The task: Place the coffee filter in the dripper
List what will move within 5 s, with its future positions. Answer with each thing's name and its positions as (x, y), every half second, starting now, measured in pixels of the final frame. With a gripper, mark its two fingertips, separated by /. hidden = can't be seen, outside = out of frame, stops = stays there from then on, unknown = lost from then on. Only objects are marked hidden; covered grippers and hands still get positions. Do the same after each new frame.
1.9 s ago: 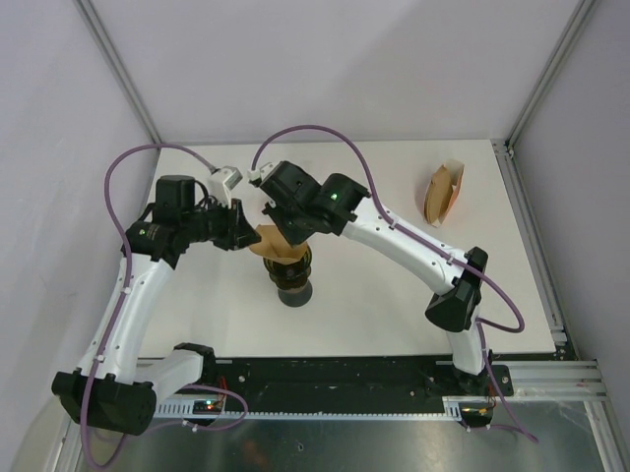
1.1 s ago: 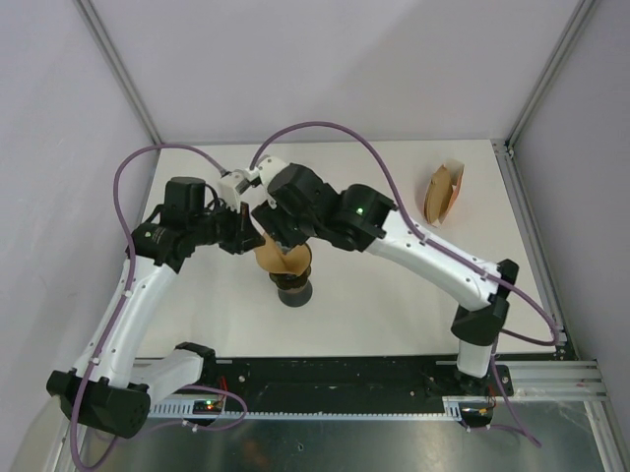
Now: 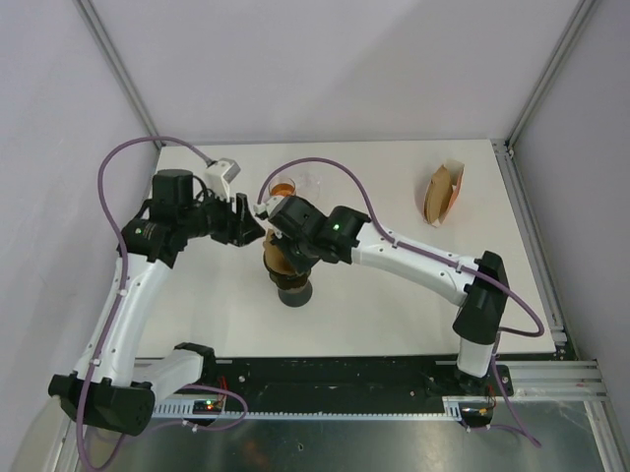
brown paper coffee filter: (285, 255) (287, 255) (287, 256) (289, 255) (290, 254) (291, 251) (292, 249) stops
robot's left gripper: (248, 225)/(264, 231) (205, 208)/(233, 212) (184, 202)/(214, 204) (189, 207)/(218, 209) (194, 210)/(221, 212) (199, 212)/(224, 214) (205, 214)/(228, 217) (239, 225)/(258, 233) (247, 229)/(265, 236) (247, 228)/(266, 235) (246, 216)/(265, 224)
robot's right gripper: (294, 265)/(294, 265) (289, 261)/(289, 261) (291, 269)/(291, 269) (293, 267)/(294, 267) (290, 263)/(296, 257) (286, 259)/(294, 250) (281, 260)/(296, 243) (279, 248)/(295, 231) (279, 251)/(294, 234) (302, 230)/(321, 215) (301, 240)/(320, 225)

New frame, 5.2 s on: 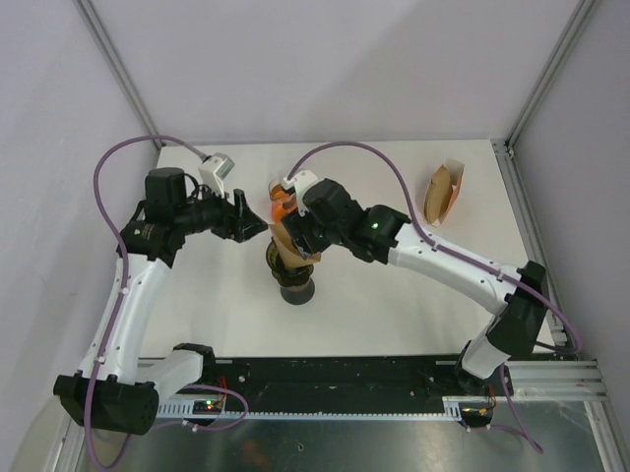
brown paper coffee filter: (294, 245) (284, 255) (287, 252) (288, 252) (286, 253) (285, 253) stops
robot's left gripper: (248, 217)/(267, 225) (252, 227)/(271, 234) (250, 225)/(269, 233) (254, 227)/(273, 236) (254, 237)/(271, 244) (255, 241)/(271, 249) (254, 239)/(271, 247) (253, 235)/(273, 245) (252, 228)/(272, 239) stops
robot's right gripper: (295, 244)/(313, 229) (283, 256)/(301, 239) (290, 250)/(308, 234) (285, 251)/(304, 236) (290, 250)/(310, 236) (287, 249)/(307, 236) (289, 248)/(309, 236) (290, 250)/(309, 238) (291, 249)/(310, 237) (289, 245)/(311, 230) (284, 246)/(310, 227)

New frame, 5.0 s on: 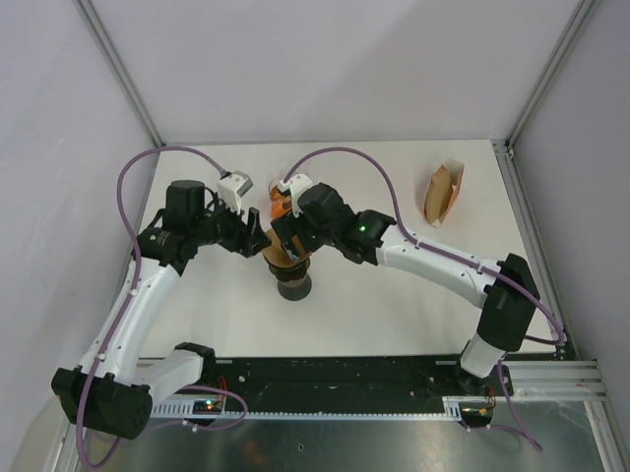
orange glass carafe: (285, 202) (285, 202) (285, 202) (285, 202) (285, 202) (285, 202) (284, 202) (277, 202) (254, 198) (232, 194) (215, 195)
robot's left gripper: (251, 230)/(271, 241) (250, 224)/(271, 236) (240, 211)/(266, 226) (227, 201)/(254, 212) (224, 199)/(250, 207) (238, 200)/(259, 203) (251, 176)/(270, 178) (264, 183)/(269, 184) (255, 190)/(255, 190) (213, 190)/(213, 190) (190, 183)/(190, 183)
robot's right gripper: (284, 246)/(310, 226) (284, 237)/(312, 215) (308, 222)/(340, 198) (358, 194)/(389, 185) (334, 180)/(356, 178) (320, 181)/(340, 180) (314, 196)/(335, 194) (322, 195)/(344, 192) (331, 196)/(355, 192) (335, 195)/(362, 187) (250, 220)/(281, 202)

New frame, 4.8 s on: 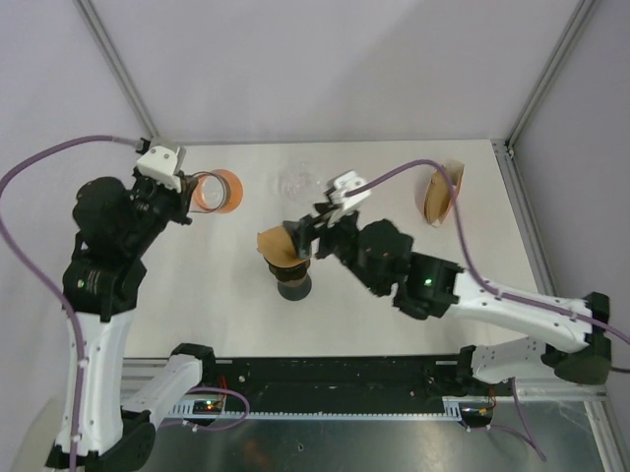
orange glass carafe: (217, 192) (212, 203) (212, 206) (214, 210) (223, 208) (254, 183) (312, 213) (369, 242) (372, 259) (368, 265) (368, 265)
robot's left gripper: (196, 177)/(196, 177) (190, 190)/(190, 190) (195, 193)/(195, 193) (197, 195)/(197, 195) (179, 187)/(205, 197) (135, 168)/(186, 176) (161, 172)/(206, 180) (179, 183)/(219, 192) (169, 192)/(209, 198) (167, 195)/(207, 201) (173, 206)/(211, 214)
robot's right gripper: (285, 220)/(314, 204) (201, 210)/(235, 191) (211, 188)/(219, 184) (211, 191)/(216, 187) (220, 194)/(224, 191) (266, 151)/(270, 149) (407, 122)/(411, 121) (400, 219)/(403, 219) (382, 248)/(385, 248) (372, 249)/(389, 247) (372, 211)/(399, 209)

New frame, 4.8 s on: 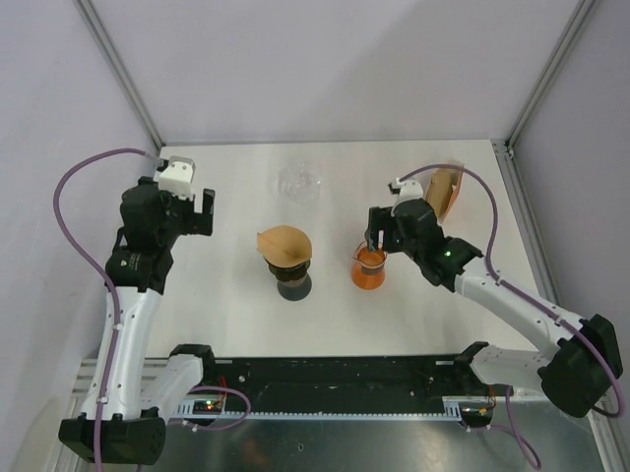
clear dripper: (300, 183) (300, 183) (300, 183) (299, 181) (324, 163) (366, 154) (377, 227) (373, 249) (372, 239) stops
robot's left gripper: (170, 200)/(209, 207) (176, 218)/(211, 225) (177, 223)/(211, 229) (177, 223)/(211, 229) (179, 222)/(213, 228) (187, 219)/(219, 226) (190, 214)/(223, 224) (190, 218)/(223, 228) stops
robot's right gripper: (367, 234)/(394, 230) (352, 172)/(378, 175) (311, 156)/(334, 161) (317, 175)/(320, 175) (332, 160)/(333, 160) (379, 138)/(380, 138) (391, 217)/(391, 217) (381, 236)/(382, 236) (380, 228)/(381, 227) stops

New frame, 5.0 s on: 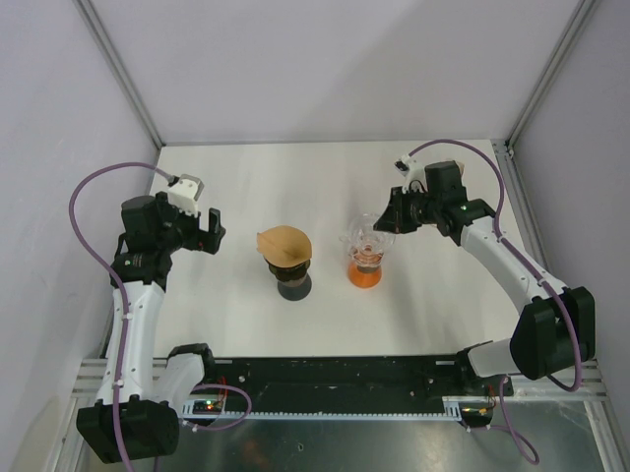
robot's left gripper: (190, 219)/(223, 230) (191, 219)/(223, 230) (191, 219)/(223, 230) (202, 208)/(232, 221) (212, 212)/(240, 224) stops
robot's right gripper: (377, 226)/(377, 226) (368, 227)/(385, 224) (413, 186)/(432, 187) (432, 173)/(443, 174) (420, 182)/(438, 182) (423, 191)/(436, 191) (424, 176)/(441, 177) (431, 175)/(445, 176) (434, 177)/(441, 178) (438, 181)/(445, 182) (445, 183)/(445, 183)

